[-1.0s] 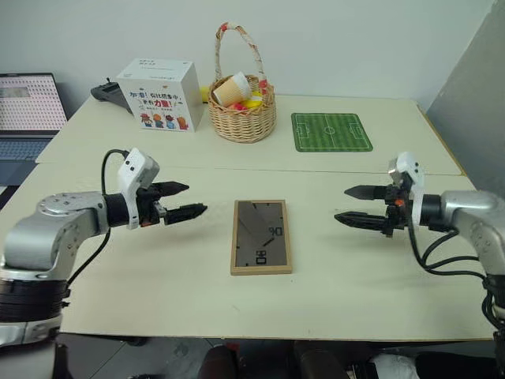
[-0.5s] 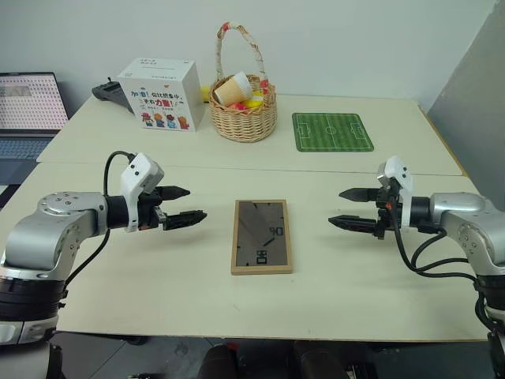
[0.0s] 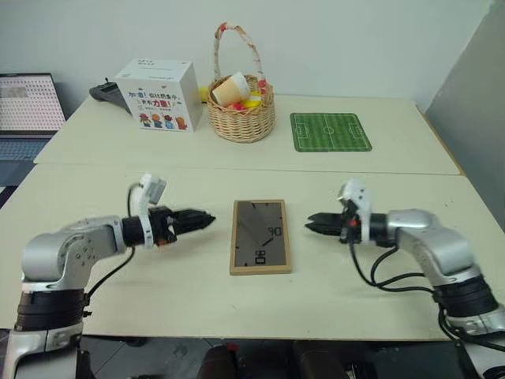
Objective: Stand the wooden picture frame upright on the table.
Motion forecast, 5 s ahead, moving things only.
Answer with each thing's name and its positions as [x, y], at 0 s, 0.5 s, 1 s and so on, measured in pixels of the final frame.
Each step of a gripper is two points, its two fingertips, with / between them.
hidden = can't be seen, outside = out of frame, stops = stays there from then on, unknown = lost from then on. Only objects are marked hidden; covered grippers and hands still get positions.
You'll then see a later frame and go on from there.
wooden picture frame: [260, 237] [260, 237] [248, 232] [246, 235] [260, 198] [260, 192] [260, 191] [263, 193] [272, 202] [273, 202] [263, 159]
left gripper: [208, 213]/[215, 218] [219, 246]/[226, 242] [245, 252]/[252, 242] [247, 257]/[250, 252] [248, 227]/[252, 222] [256, 223]/[261, 218] [253, 220]/[258, 216] [252, 219]/[256, 213] [262, 224]/[266, 218] [260, 218]/[266, 211] [216, 205]/[223, 196]
right gripper: [308, 218]/[305, 226] [291, 236]/[290, 239] [275, 237]/[275, 240] [297, 230]/[296, 232] [284, 175]/[280, 183] [273, 168]/[258, 192] [296, 175]/[286, 201] [323, 156]/[312, 190] [292, 159]/[289, 185] [290, 171]/[290, 180] [279, 171]/[272, 183]

